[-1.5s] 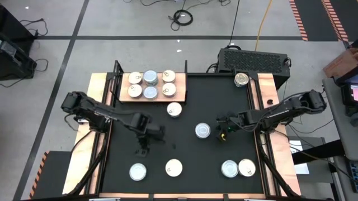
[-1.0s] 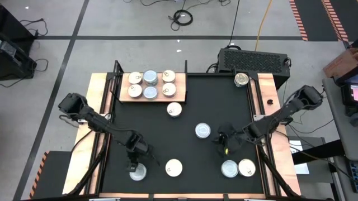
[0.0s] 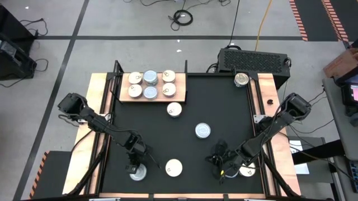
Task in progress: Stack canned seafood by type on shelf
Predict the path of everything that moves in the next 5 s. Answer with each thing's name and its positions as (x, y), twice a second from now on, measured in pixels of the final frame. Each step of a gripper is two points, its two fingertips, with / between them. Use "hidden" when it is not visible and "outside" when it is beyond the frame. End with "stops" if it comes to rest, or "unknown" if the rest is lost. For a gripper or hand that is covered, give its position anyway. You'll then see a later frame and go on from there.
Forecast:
silver can with plain lid: (138, 172) (140, 169) (142, 165) (147, 140) (153, 114) (152, 99) (151, 92) stops
left gripper: (145, 168)/(131, 173) (146, 164)/(133, 168) (147, 159)/(135, 163) (149, 133)/(140, 140) (151, 107)/(146, 117) (149, 92)/(145, 103) (147, 86)/(144, 97) (147, 84)/(144, 94) stops

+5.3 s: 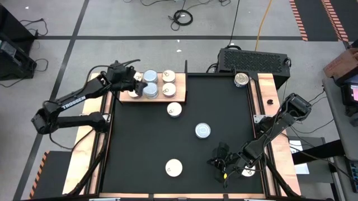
pale pull-tab can: (175, 110) (175, 110) (175, 110) (175, 110) (175, 110) (175, 110) (175, 113) (172, 111) (162, 101) (151, 91) (141, 80)
left gripper: (147, 84)/(139, 95) (156, 101)/(149, 113) (165, 119)/(159, 131) (170, 115)/(169, 127) (173, 113)/(172, 124) (173, 113)/(173, 120) (173, 117)/(173, 123) (170, 116)/(169, 121) (161, 106)/(160, 110) (152, 94)/(150, 99) (143, 82)/(139, 87)

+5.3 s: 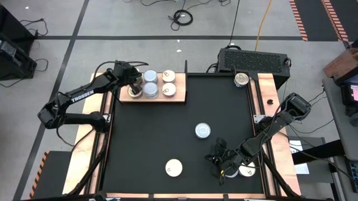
pale pull-tab can: (174, 167) (174, 167) (174, 167) (174, 167) (174, 167) (174, 167) (174, 167) (174, 167) (174, 167) (175, 160) (172, 143)
left gripper: (137, 75)/(133, 80) (139, 76)/(134, 82) (140, 77)/(135, 85) (144, 83)/(141, 93) (154, 111)/(153, 123) (167, 159)/(163, 168) (171, 169)/(165, 178) (170, 167)/(164, 176) (171, 165)/(167, 173) (171, 161)/(168, 167) (169, 146)/(166, 151)

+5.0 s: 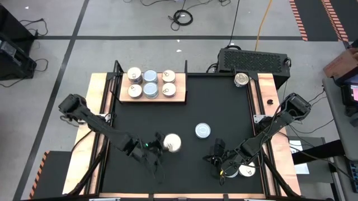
pale pull-tab can: (172, 143) (150, 106) (132, 92) (133, 88) stops
left gripper: (169, 146)/(166, 151) (147, 111)/(145, 115) (133, 95)/(131, 99) (134, 89)/(131, 94) (136, 89)/(133, 95) (137, 90)/(134, 97) (138, 90)/(134, 100) (160, 116)/(156, 121) (179, 132)/(177, 136) (185, 130)/(184, 134) (186, 126)/(185, 130)
right gripper: (206, 160)/(214, 175) (206, 160)/(214, 175) (206, 160)/(214, 175) (206, 160)/(214, 175) (206, 160)/(214, 175) (206, 160)/(214, 175) (206, 160)/(214, 175) (206, 158)/(213, 172) (205, 152)/(210, 166) (212, 121)/(216, 130) (218, 100)/(224, 106)

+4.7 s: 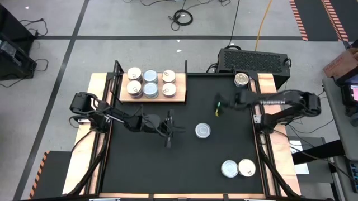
gold pull-tab can: (241, 80) hidden hidden hidden hidden hidden (241, 80) (241, 80) (239, 81) (231, 91) (219, 100)
right gripper: (215, 107)/(220, 113) (220, 95)/(226, 101) (222, 88)/(229, 93) (221, 88)/(229, 94) (222, 89)/(229, 94) (225, 88)/(232, 94) (227, 88)/(235, 93) (229, 88)/(238, 92) (229, 87)/(238, 91) (224, 93)/(233, 96) (215, 100)/(224, 104)

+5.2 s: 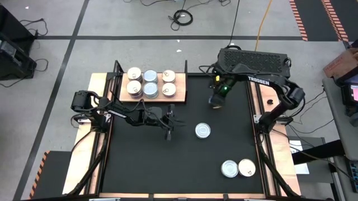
gold pull-tab can: (215, 102) (211, 102) (211, 102) (210, 102) (206, 110) (201, 119) (197, 124) (195, 125) (193, 126) (192, 122) (190, 117)
left gripper: (186, 121)/(185, 125) (186, 122)/(186, 126) (185, 123)/(185, 128) (184, 124)/(183, 129) (185, 124)/(183, 130) (186, 123)/(185, 130) (189, 122)/(187, 130) (193, 123)/(191, 131) (195, 123)/(194, 131) (194, 121)/(193, 126) (192, 117)/(191, 122)
right gripper: (211, 102)/(220, 106) (209, 101)/(220, 107) (208, 102)/(219, 107) (208, 103)/(218, 108) (204, 109)/(214, 115) (199, 116)/(208, 124) (196, 120)/(205, 128) (195, 121)/(203, 129) (194, 120)/(202, 130) (197, 118)/(207, 129) (201, 116)/(212, 128)

